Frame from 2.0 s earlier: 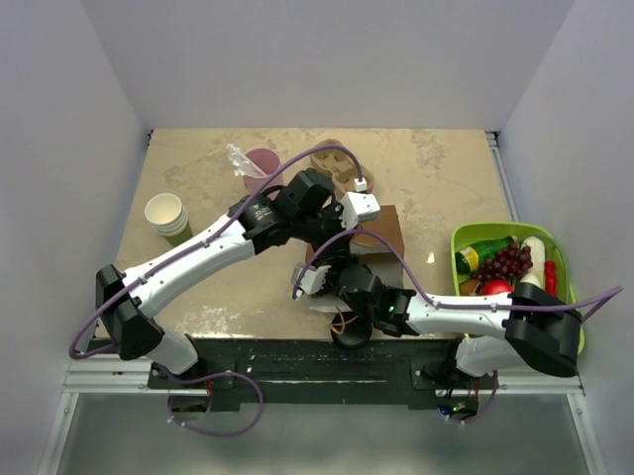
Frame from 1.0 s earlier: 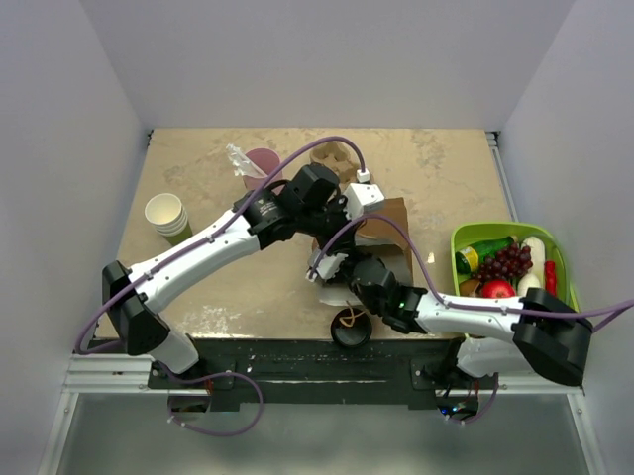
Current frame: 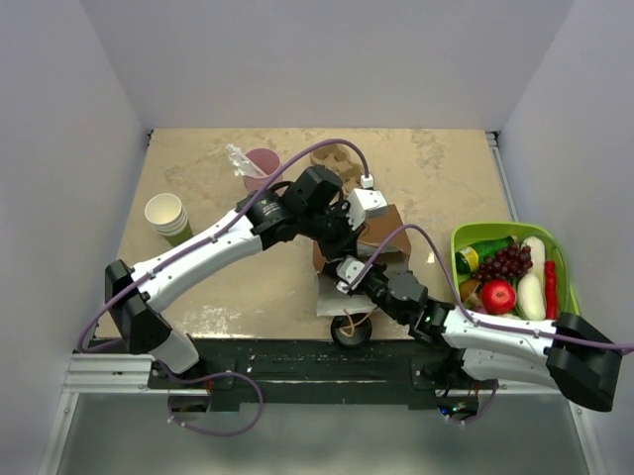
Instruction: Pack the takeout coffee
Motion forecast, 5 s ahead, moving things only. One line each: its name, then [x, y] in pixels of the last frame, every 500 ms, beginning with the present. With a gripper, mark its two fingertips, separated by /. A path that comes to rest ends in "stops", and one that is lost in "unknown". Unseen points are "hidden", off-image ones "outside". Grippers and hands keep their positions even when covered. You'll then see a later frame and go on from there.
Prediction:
brown paper bag: [362, 259] [357, 264] [354, 262] [352, 254] [353, 253] [354, 260] [347, 263] [350, 262] [350, 259] [343, 250] [341, 238]
coffee cup with black lid: [335, 267] [330, 273] [326, 271] [323, 263] [326, 263] [335, 270] [337, 274] [336, 273] [335, 271] [332, 263] [328, 253]
robot's left gripper: [357, 255]/[357, 255] [357, 258]/[357, 258] [357, 256]/[357, 256] [351, 246]/[351, 246] [353, 239]/[353, 239] [357, 250]/[357, 250] [355, 254]/[355, 254] [355, 252]/[355, 252] [354, 242]/[354, 242] [344, 229]/[344, 229] [338, 215]/[338, 215]
robot's right gripper: [343, 255]/[343, 254] [334, 258]/[334, 258] [334, 258]/[335, 257] [332, 261]/[343, 250] [325, 265]/[341, 255] [336, 260]/[355, 255] [328, 267]/[345, 260] [332, 266]/[350, 259] [333, 266]/[351, 259] [342, 251]/[363, 241] [348, 238]/[381, 229]

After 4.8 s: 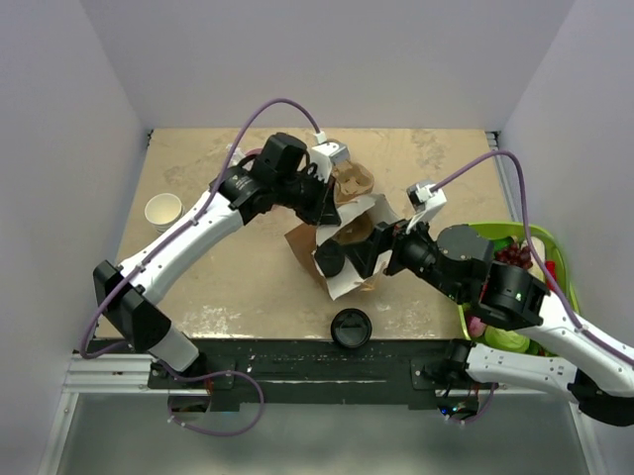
brown paper bag: [343, 244] [337, 227] [330, 220] [316, 210] [298, 207] stops
coffee cup with black lid: [329, 257] [326, 246] [320, 236] [306, 224] [295, 220] stops
robot's left gripper: [340, 221]/[340, 221] [333, 208]/[333, 208] [323, 200]/[323, 200] [301, 194]/[305, 195] [275, 191]/[293, 196] [254, 168]/[287, 176] [205, 141]/[240, 137] [236, 149]/[249, 146] [242, 162]/[254, 159] [241, 164]/[252, 161] [247, 165]/[253, 164]
robot's right gripper: [343, 245]/[375, 231] [355, 236]/[389, 232] [349, 238]/[384, 235] [351, 234]/[388, 232] [356, 232]/[393, 231] [366, 231]/[402, 230] [364, 234]/[402, 232] [373, 235]/[411, 235] [380, 236]/[419, 237] [386, 237]/[424, 240] [388, 238]/[426, 242]

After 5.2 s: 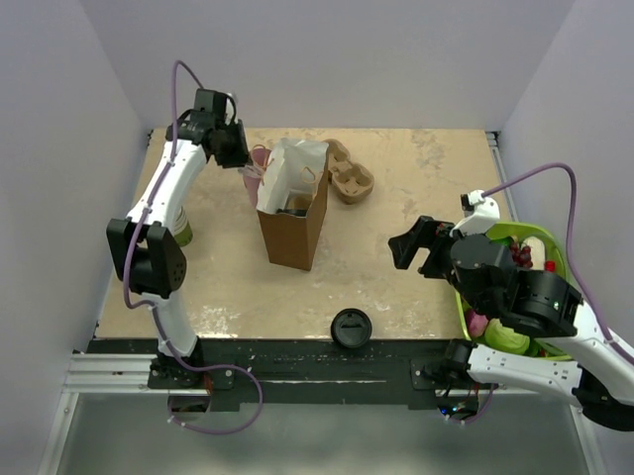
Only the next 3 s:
white wrapped straw: [249, 164] [251, 160] [238, 127] [242, 119] [270, 165] [292, 211] [292, 211]
robot's left gripper: [245, 164]/[252, 162] [250, 161]/[250, 161] [233, 120]/[233, 120] [220, 108]/[220, 108] [247, 162]/[247, 162] [243, 156]/[277, 158] [174, 162]/[218, 154]
robot's right gripper: [390, 239]/[428, 242] [390, 240]/[427, 244] [394, 241]/[431, 245] [394, 242]/[430, 246] [391, 245]/[427, 249] [391, 248]/[427, 254] [394, 250]/[432, 257]

